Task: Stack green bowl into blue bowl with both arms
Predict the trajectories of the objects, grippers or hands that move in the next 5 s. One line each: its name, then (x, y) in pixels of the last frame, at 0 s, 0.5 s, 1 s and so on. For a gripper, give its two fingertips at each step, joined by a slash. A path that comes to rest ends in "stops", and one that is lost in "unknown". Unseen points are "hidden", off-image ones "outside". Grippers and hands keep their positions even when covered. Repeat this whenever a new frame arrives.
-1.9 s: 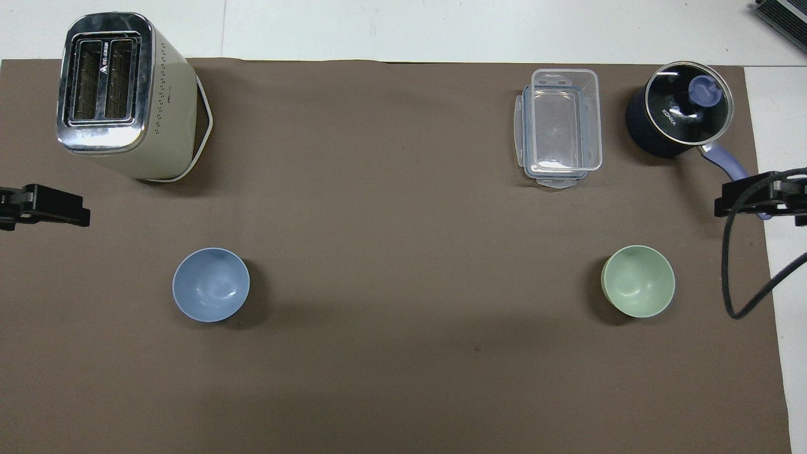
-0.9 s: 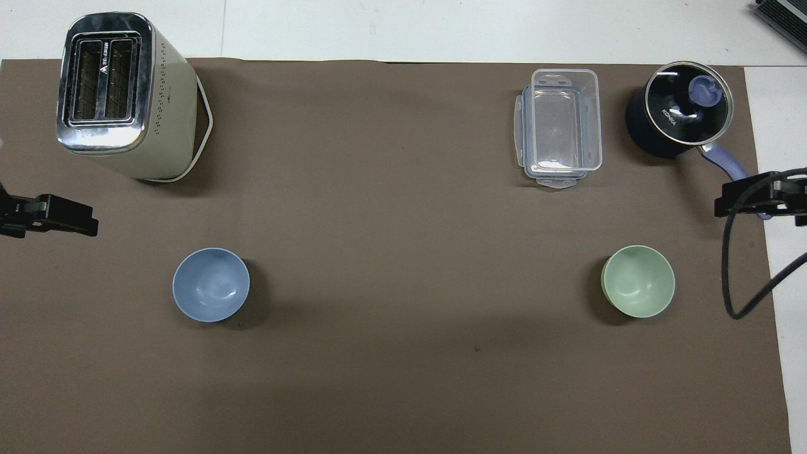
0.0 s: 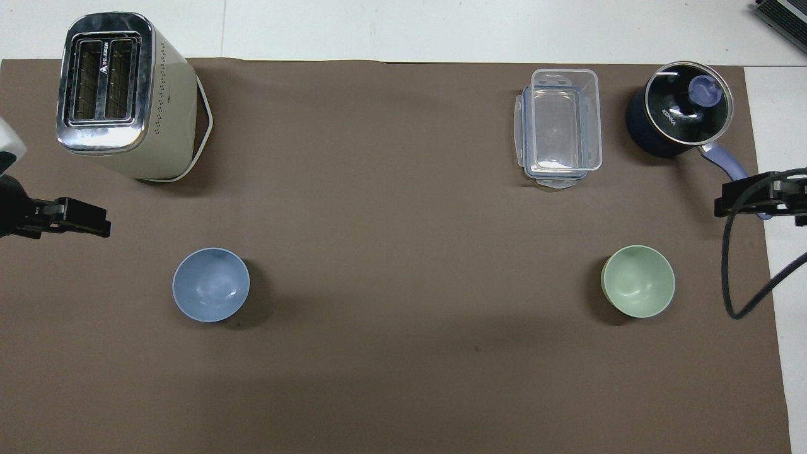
blue bowl: (211, 285) (211, 285) (211, 285) (211, 285) (215, 279) (232, 266) (289, 270) (369, 296) (384, 311) stops
robot's left gripper: (105, 230)/(40, 232) (123, 233)/(61, 232) (152, 246)/(98, 244) (190, 261)/(144, 261) (212, 272)/(187, 272) (197, 264)/(192, 265) (266, 262)/(261, 262) (358, 291)/(352, 290) (359, 268)/(322, 269) (269, 222)/(222, 224) (159, 207)/(105, 208)
robot's right gripper: (790, 219)/(715, 211) (790, 219)/(715, 211) (790, 219)/(715, 211) (790, 219)/(715, 211) (790, 219)/(715, 211) (790, 224)/(715, 215) (791, 226)/(716, 217) (792, 223)/(717, 214) (799, 223)/(723, 213) (790, 218)/(718, 208) (744, 225)/(685, 220)

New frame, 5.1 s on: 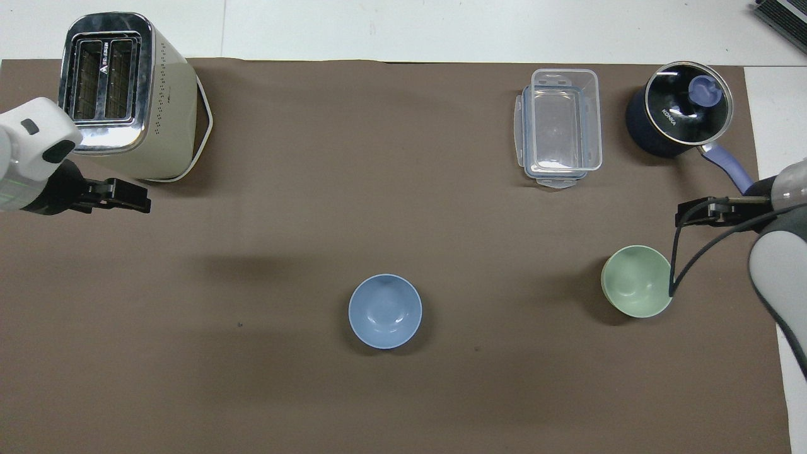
green bowl: (638, 281) (638, 281) (635, 281) (634, 281) (629, 274) (590, 264) (491, 268) (427, 286) (400, 303) (385, 309) (382, 310)
robot's left gripper: (146, 207)/(91, 208) (87, 219)/(19, 218) (68, 227)/outside stops
robot's right gripper: (731, 228)/(675, 224) (681, 245)/(635, 245) (680, 260)/(638, 262) (676, 268)/(638, 272) (656, 274)/(653, 274) (628, 259)/(626, 259) (521, 268)/(519, 268) (459, 284)/(457, 284) (424, 308)/(422, 308) (425, 310)/(423, 310) (422, 311)/(411, 310)

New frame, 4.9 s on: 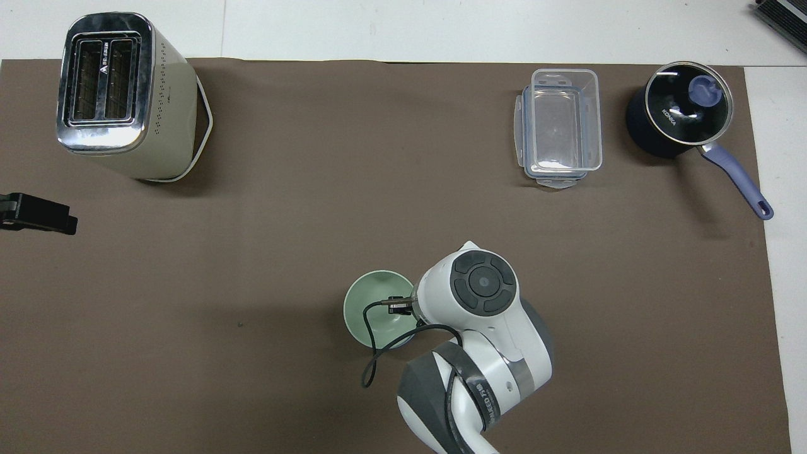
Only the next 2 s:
robot's right gripper: (418, 312)/(416, 312) (437, 299)/(399, 296) (544, 254)/(491, 242) (690, 200)/(628, 184) (745, 197)/(675, 180)

